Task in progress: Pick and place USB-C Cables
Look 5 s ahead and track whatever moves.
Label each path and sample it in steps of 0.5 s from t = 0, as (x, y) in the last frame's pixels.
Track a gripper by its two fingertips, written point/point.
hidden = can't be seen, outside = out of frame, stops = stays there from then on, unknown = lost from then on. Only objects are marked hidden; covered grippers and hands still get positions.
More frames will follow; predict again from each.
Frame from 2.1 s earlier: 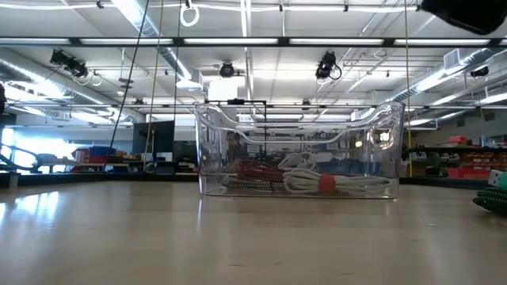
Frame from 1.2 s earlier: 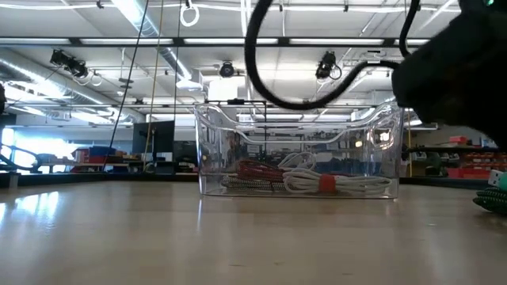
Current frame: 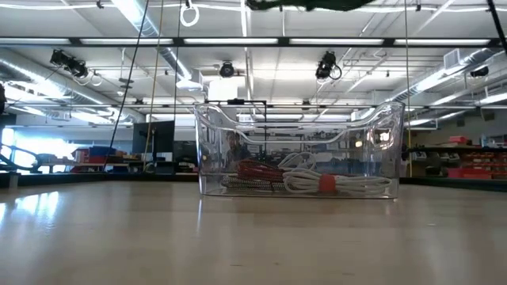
green braided cable: (311, 2) (277, 6) (278, 34) (284, 66) (296, 100) (308, 137) (313, 158) (313, 168) (312, 176) stops
robot's left gripper: outside outside outside outside outside outside outside outside outside outside (230, 39)/(232, 36)
robot's right gripper: (305, 10)/(307, 13) (265, 7)/(266, 9) (293, 44)/(292, 46) (291, 80)/(290, 81) (313, 111)/(312, 112) (317, 149)/(316, 150) (324, 172)/(323, 172) (328, 170)/(323, 173) (289, 101)/(285, 115) outside outside

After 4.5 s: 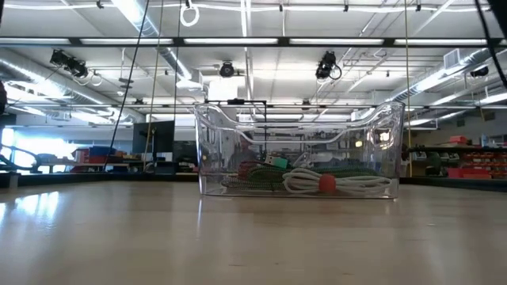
white cable with black tie: hidden hidden hidden hidden hidden hidden hidden hidden (297, 67) (274, 33) hidden
robot's left gripper: outside (230, 39)/(232, 36) (258, 80)/(260, 77) (296, 128)/(294, 128) (317, 155)/(314, 156) (314, 164)/(312, 165) (314, 186)/(311, 188) (311, 175)/(311, 176) (299, 95)/(299, 95) (260, 42)/(260, 41) outside

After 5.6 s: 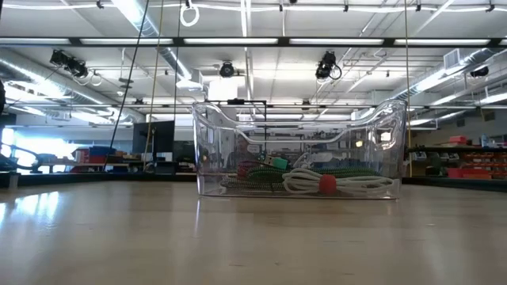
green braided cable: (312, 176) (312, 176) (312, 176) (312, 176) (312, 176) (312, 176) (312, 176) (312, 176) (313, 176) (320, 176) (327, 177)
white cable with black tie: hidden hidden hidden hidden hidden (289, 17) (323, 32) (336, 76) (349, 115) (356, 136) (369, 158)
clear plastic bin: (299, 154) (299, 154) (299, 154) (299, 154) (299, 154) (299, 154) (299, 154) (299, 154) (301, 154) (308, 154) (315, 154)
white cable with red strap: (336, 183) (336, 183) (336, 183) (336, 183) (336, 183) (336, 183) (336, 183) (336, 183) (337, 183) (345, 184) (353, 184)
robot's left gripper: outside outside outside outside outside outside (162, 52)/(162, 51) (157, 31)/(157, 31) (163, 30)/(163, 30) (169, 34)/(169, 34) (171, 34)/(171, 34)
robot's right gripper: outside outside outside outside outside (279, 4)/(278, 6) (326, 16)/(325, 18) (337, 82)/(336, 84) (345, 119)/(344, 121) (341, 122)/(339, 125) (364, 157)/(361, 160)

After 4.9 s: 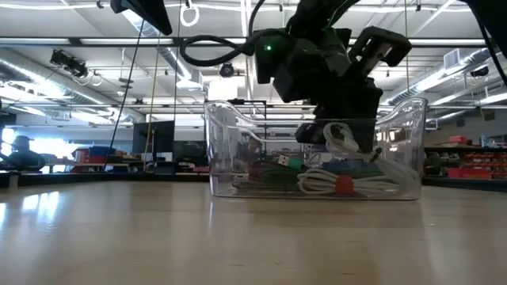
white cable with black tie: (370, 158) (365, 160) (354, 163) (357, 175) (359, 184) (359, 184) (359, 184) (359, 184) (359, 184) (354, 184) (350, 184)
robot's left gripper: (170, 34)/(171, 34) (174, 31)/(175, 31) (177, 30)/(177, 30) (177, 30)/(177, 30) (177, 31)/(177, 31) (168, 59)/(168, 59) (209, 72)/(209, 72) (249, 121)/(251, 119) (258, 129)/(263, 124) (256, 161)/(259, 160) (261, 171)/(263, 171)
robot's right gripper: (364, 154)/(361, 157) (361, 159)/(357, 162) (346, 166)/(343, 167) (359, 175)/(350, 180) (324, 127)/(312, 136) (278, 34)/(273, 42) outside outside outside outside outside

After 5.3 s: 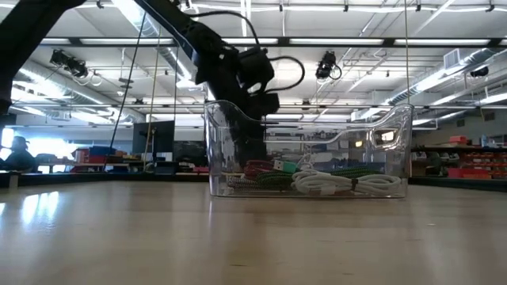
robot's left gripper: (266, 166)/(269, 166) (278, 121)/(281, 119) (232, 97)/(235, 95) (201, 101)/(204, 101) (189, 106)/(192, 106) (189, 106)/(193, 106) (189, 106)/(192, 106) (189, 106)/(193, 106) (189, 106)/(193, 106) (189, 106)/(193, 106) (209, 104)/(213, 102)
robot's right gripper: outside outside (325, 38)/(325, 38) (336, 112)/(336, 112) (358, 114)/(357, 115) (336, 116)/(332, 121) (304, 155)/(304, 155) (307, 146)/(307, 146) (308, 143)/(308, 143) (293, 113)/(291, 118) (285, 16)/(282, 24)

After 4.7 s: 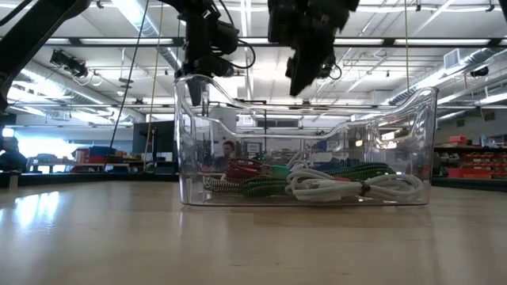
gray coiled cable: hidden hidden hidden hidden hidden hidden hidden (249, 51) (265, 44) (286, 91) (287, 125)
robot's left gripper: (192, 106)/(196, 106) (227, 99)/(231, 95) (262, 108)/(265, 103) (260, 165)/(264, 165) (277, 171)/(283, 171) (274, 192)/(279, 192) (268, 189)/(269, 189) (253, 98)/(254, 96) (277, 42)/(277, 39) (303, 80)/(304, 77) (291, 143)/(292, 141)
robot's right gripper: (295, 90)/(292, 96) outside outside outside outside outside outside outside outside outside outside

